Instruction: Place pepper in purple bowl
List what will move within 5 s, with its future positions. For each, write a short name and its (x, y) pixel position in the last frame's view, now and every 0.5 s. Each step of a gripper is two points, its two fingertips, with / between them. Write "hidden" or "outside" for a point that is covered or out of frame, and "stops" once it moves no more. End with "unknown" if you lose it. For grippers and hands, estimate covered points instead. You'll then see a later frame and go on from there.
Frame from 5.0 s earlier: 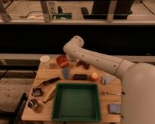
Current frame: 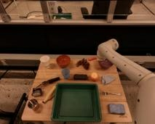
red pepper: (93, 59) (94, 59) (95, 59) (96, 59) (97, 59) (98, 59) (100, 59) (101, 59) (102, 59) (103, 59) (104, 59)
robot's right gripper: (97, 57)/(96, 56) (97, 57)/(97, 56) (101, 57)/(101, 56) (103, 58)/(103, 56) (104, 58)/(104, 55) (106, 59)/(106, 55) (107, 60)/(107, 54) (107, 60)/(108, 54) (108, 59)/(108, 55) (108, 60)/(109, 54) (108, 59)/(109, 56)

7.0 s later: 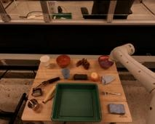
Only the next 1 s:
robot's right gripper: (109, 59)/(110, 55) (109, 59)/(110, 54) (108, 64)/(110, 51)

